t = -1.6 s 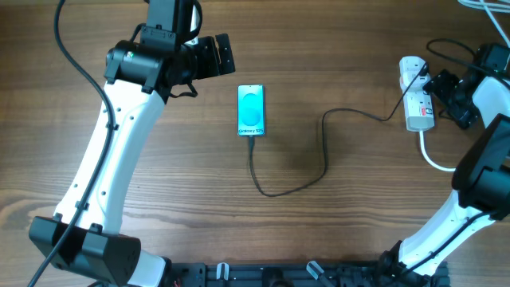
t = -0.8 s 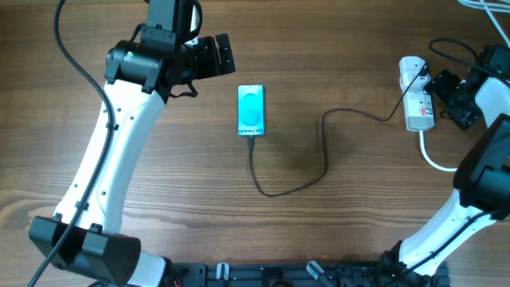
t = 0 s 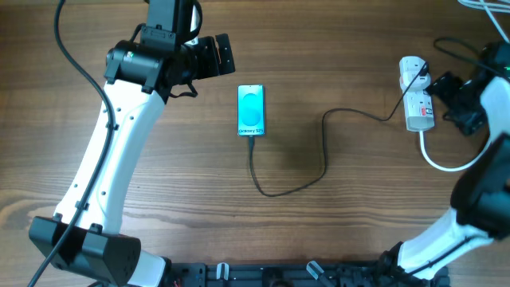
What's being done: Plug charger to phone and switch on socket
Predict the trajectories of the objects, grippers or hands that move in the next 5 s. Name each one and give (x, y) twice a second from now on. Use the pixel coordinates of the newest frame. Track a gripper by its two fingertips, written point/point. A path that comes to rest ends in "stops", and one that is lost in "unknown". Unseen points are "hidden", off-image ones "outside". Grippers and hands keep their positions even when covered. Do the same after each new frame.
robot's right gripper: (430, 96)/(457, 124) (437, 85)/(469, 117) (393, 149)/(429, 175) (380, 174)/(414, 199) (379, 175)/(414, 200) (380, 166)/(416, 188) (376, 150)/(415, 162) (370, 144)/(410, 149) (371, 142)/(415, 139) (367, 154)/(418, 137) (360, 152)/(409, 135)

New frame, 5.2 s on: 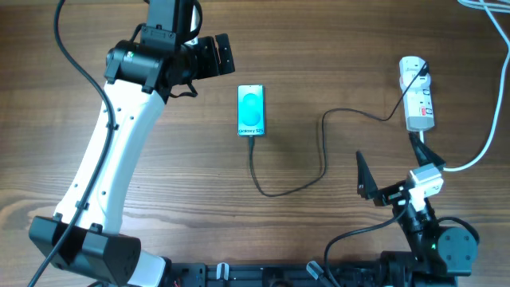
robot's left gripper: (188, 64)/(230, 56) (188, 64)/(230, 56) (188, 64)/(230, 56) (188, 64)/(230, 56) (188, 64)/(230, 56) (188, 64)/(230, 56) (188, 64)/(230, 56) (185, 74)/(228, 66) (173, 118)/(216, 113) (148, 167)/(188, 163) (145, 170)/(187, 173)
robot's right gripper: (359, 151)/(408, 133) (360, 148)/(410, 133) (356, 150)/(402, 138) (365, 148)/(410, 144) stops

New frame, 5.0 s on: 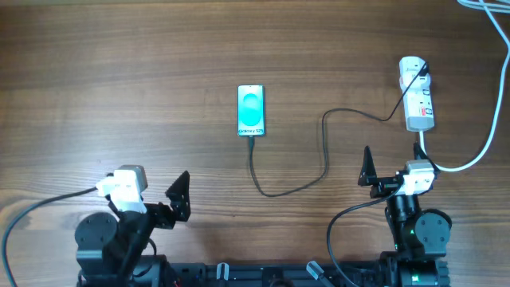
robot's left gripper: (145, 170)/(187, 173) (148, 156)/(190, 164) (145, 142)/(189, 153) (139, 139)/(184, 149) (136, 149)/(177, 149) (131, 153)/(173, 152) stops

